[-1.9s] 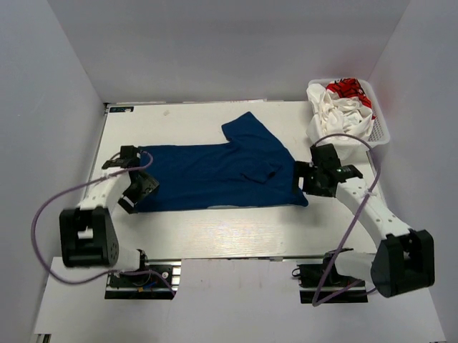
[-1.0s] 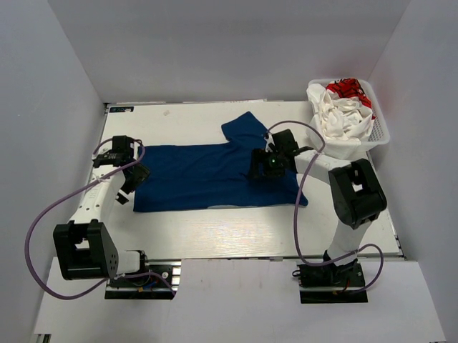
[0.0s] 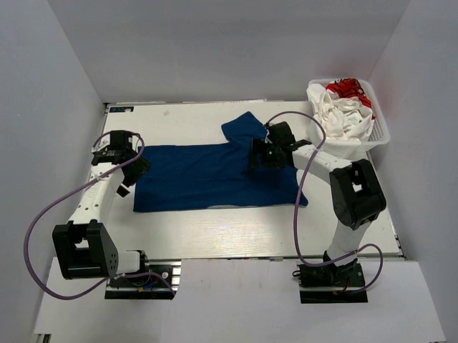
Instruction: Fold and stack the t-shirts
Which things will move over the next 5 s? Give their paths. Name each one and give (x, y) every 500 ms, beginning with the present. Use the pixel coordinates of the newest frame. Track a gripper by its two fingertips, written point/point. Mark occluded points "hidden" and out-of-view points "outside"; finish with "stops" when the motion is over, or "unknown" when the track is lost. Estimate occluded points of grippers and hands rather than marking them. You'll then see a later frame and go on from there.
blue t-shirt with white print: (223, 172) (220, 171) (217, 169) (221, 173) (224, 180) (224, 182) (224, 182) (224, 183) (224, 183) (224, 186) (224, 189)
robot's left gripper: (128, 191)/(145, 172) (129, 190)/(146, 172) (133, 187)/(150, 170) (149, 203)/(166, 187) (147, 211)/(163, 194) (131, 160)/(146, 144) (136, 161)/(145, 153) (143, 157)/(143, 157) (144, 159)/(144, 159) (138, 159)/(138, 159) (136, 162)/(136, 162)
robot's right gripper: (248, 166)/(266, 167) (213, 149)/(231, 148) (227, 149)/(246, 149) (264, 184)/(284, 187) (282, 200)/(303, 206) (260, 137)/(281, 139) (245, 118)/(263, 118) (243, 122)/(253, 121) (250, 126)/(250, 126) (260, 140)/(260, 140) (273, 146)/(273, 146)

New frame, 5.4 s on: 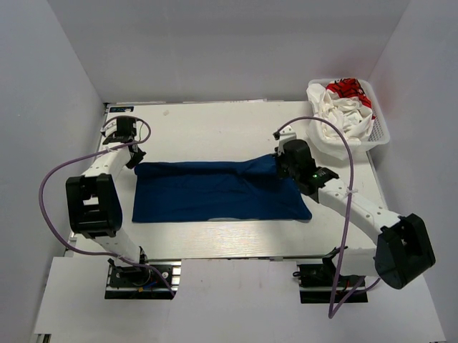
blue t-shirt with white print: (223, 191) (225, 193) (225, 194) (224, 194) (223, 194) (223, 195) (223, 195) (223, 195) (222, 193) (221, 183) (223, 180)
robot's left gripper: (135, 163)/(135, 163) (132, 174)/(133, 173) (122, 190)/(137, 173) (148, 190)/(164, 174) (148, 192)/(164, 178) (148, 192)/(164, 178) (148, 192)/(164, 178) (148, 192)/(164, 178) (144, 195)/(160, 181) (158, 205)/(177, 194) (178, 209)/(201, 202)
robot's right gripper: (279, 163)/(279, 163) (282, 178)/(282, 178) (273, 205)/(294, 202) (251, 186)/(269, 180) (250, 193)/(252, 192) (244, 192)/(244, 192) (228, 200)/(238, 198) (228, 191)/(246, 186) (253, 193)/(273, 194) (252, 149)/(271, 151) (247, 134)/(265, 131)

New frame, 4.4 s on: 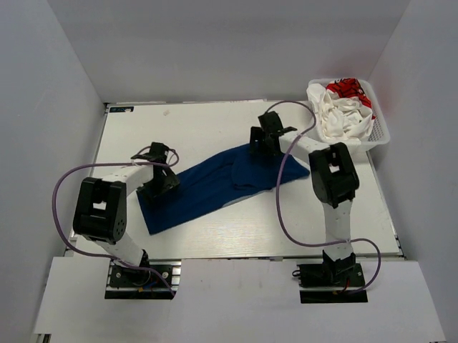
blue t-shirt with white print: (221, 183) (223, 181) (225, 178) (227, 176) (234, 174) (235, 173) (235, 173) (236, 174) (237, 176) (237, 174) (237, 164)
robot's left gripper: (156, 205)/(175, 193) (177, 212)/(199, 205) (191, 215)/(213, 217) (206, 224)/(227, 230) (241, 220)/(263, 228) (200, 238)/(223, 242) (206, 242)/(225, 245) (220, 241)/(220, 241) (216, 252)/(216, 252) (222, 220)/(222, 220) (217, 184)/(217, 184)
robot's right gripper: (253, 153)/(272, 154) (247, 133)/(264, 131) (255, 145)/(274, 145) (240, 134)/(257, 133) (228, 132)/(244, 129) (255, 156)/(274, 154) (256, 229)/(272, 227) (258, 238)/(264, 237) (257, 250)/(257, 250) (250, 219)/(250, 219) (255, 183)/(255, 183)

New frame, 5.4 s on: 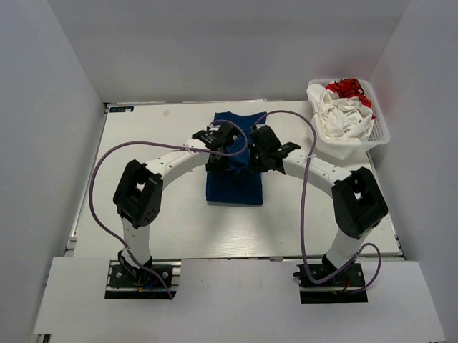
blue t-shirt with white print: (237, 159) (237, 158) (237, 158) (237, 157) (238, 155) (238, 155) (240, 159) (245, 171) (246, 164) (250, 152) (251, 138)
robot's left gripper: (218, 172)/(218, 172) (206, 168)/(222, 167) (182, 173)/(206, 169) (178, 201)/(201, 195) (193, 196)/(212, 194) (209, 193)/(210, 193) (211, 199)/(211, 199) (220, 185)/(220, 185) (226, 153)/(226, 153) (224, 133)/(224, 133) (225, 119)/(227, 118)
robot's right gripper: (251, 169)/(251, 169) (250, 167)/(258, 167) (230, 167)/(247, 165) (217, 160)/(234, 160) (239, 162)/(257, 162) (247, 197)/(265, 197) (256, 199)/(256, 199) (261, 200)/(261, 200) (271, 171)/(271, 171) (274, 143)/(274, 143) (272, 118)/(272, 118)

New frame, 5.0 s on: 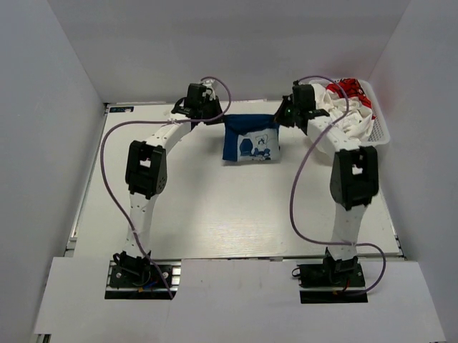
blue t-shirt with white print: (251, 138) (255, 133) (255, 134) (247, 155) (238, 203) (238, 207) (238, 207) (238, 201) (243, 196) (243, 189) (245, 185)
robot's left gripper: (225, 120)/(226, 120) (217, 120)/(233, 117) (240, 127)/(255, 126) (233, 159)/(249, 158) (211, 199)/(231, 199) (200, 193)/(218, 192) (213, 190)/(213, 190) (219, 176)/(219, 176) (223, 167)/(223, 167) (223, 164)/(224, 164) (207, 144)/(228, 143)
robot's right gripper: (272, 120)/(272, 120) (263, 122)/(279, 128) (259, 122)/(275, 127) (251, 153)/(266, 157) (250, 196)/(266, 195) (246, 185)/(262, 183) (250, 185)/(250, 185) (261, 182)/(261, 182) (271, 177)/(271, 177) (271, 172)/(271, 172) (265, 159)/(284, 163)

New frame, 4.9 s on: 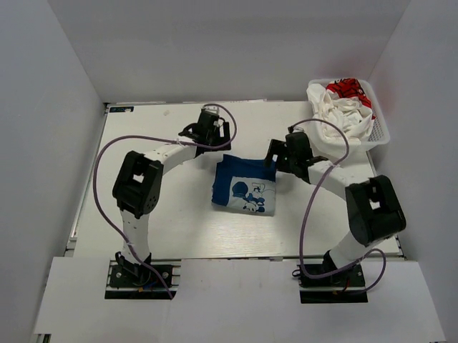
blue t-shirt with white print: (245, 185) (245, 185) (245, 185) (245, 184) (245, 184) (247, 184) (248, 184) (249, 182) (226, 166) (183, 143) (152, 129)
robot's left gripper: (208, 146)/(228, 146) (222, 168)/(239, 170) (225, 193)/(239, 196) (224, 164)/(240, 170) (236, 204)/(246, 209) (222, 198)/(237, 203) (212, 168)/(232, 171) (223, 181)/(228, 182) (213, 159)/(213, 159) (162, 139)/(162, 139) (127, 129)/(127, 129)
robot's right gripper: (265, 162)/(283, 166) (249, 159)/(266, 162) (248, 164)/(263, 170) (248, 157)/(264, 158) (250, 205)/(263, 209) (255, 201)/(268, 208) (263, 182)/(278, 183) (268, 185)/(285, 187) (273, 184)/(292, 187) (270, 168)/(289, 172) (267, 163)/(286, 166)

